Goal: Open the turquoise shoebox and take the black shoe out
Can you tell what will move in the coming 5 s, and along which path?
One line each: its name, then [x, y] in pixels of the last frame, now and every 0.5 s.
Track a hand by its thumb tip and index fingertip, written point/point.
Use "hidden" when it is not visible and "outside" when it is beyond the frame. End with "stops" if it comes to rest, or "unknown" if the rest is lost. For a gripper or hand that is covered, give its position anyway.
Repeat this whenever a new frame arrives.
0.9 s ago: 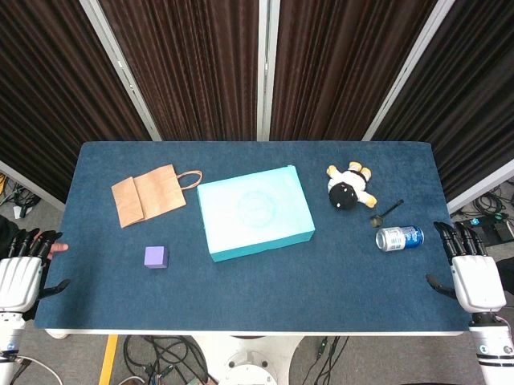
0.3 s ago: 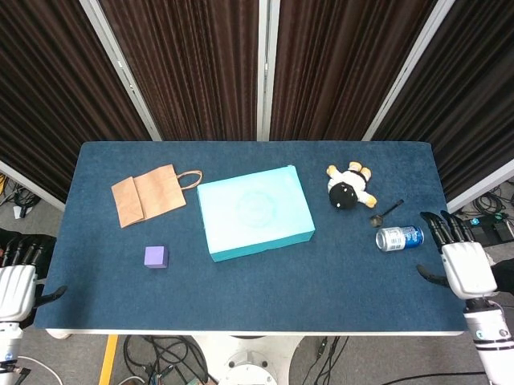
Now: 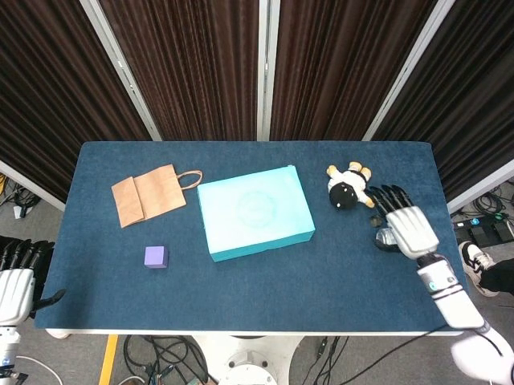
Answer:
turquoise shoebox: [255, 213] [255, 213] [250, 214] [250, 214] [250, 214] [250, 214] [248, 214] [246, 212] [243, 205] [244, 192] [264, 182]
black shoe: hidden hidden hidden hidden hidden hidden hidden hidden hidden [243, 215] [258, 209]
left robot hand: [65, 290]/[54, 243] [59, 291]/[49, 243] [60, 292]/[49, 245] [60, 294]/[49, 246] [57, 298]/[44, 251] [58, 300]/[47, 253] [59, 300]/[48, 252] [61, 301]/[51, 253] stops
right robot hand: [376, 241]/[365, 190] [318, 223]/[299, 179] [297, 251]/[267, 214] [307, 253]/[276, 217] [306, 228]/[279, 197] [296, 237]/[272, 208] [293, 237]/[271, 216] [295, 232]/[279, 212] [291, 229]/[284, 202] [300, 204]/[308, 175] [315, 175]/[328, 160]

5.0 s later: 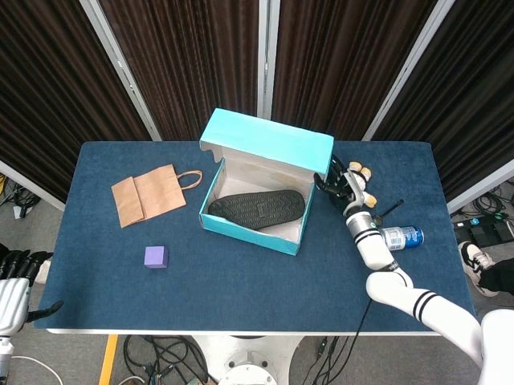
turquoise shoebox: [264, 182] [267, 171] [262, 174] [261, 175] [261, 175] [260, 173] [254, 176] stops
black shoe: [258, 209] [258, 209] [260, 204] [261, 202] [261, 202] [261, 205] [257, 208] [253, 199] [260, 227] [272, 273] [252, 269]
right robot hand: [315, 175]/[328, 160] [324, 162]/[333, 147] [320, 194]/[330, 158] [293, 221]/[278, 174] [267, 215]/[244, 176] [260, 218]/[239, 184] [262, 220]/[242, 192] [260, 208]/[244, 177] [268, 234]/[250, 202] [280, 279]/[263, 246] [275, 281]/[248, 236]

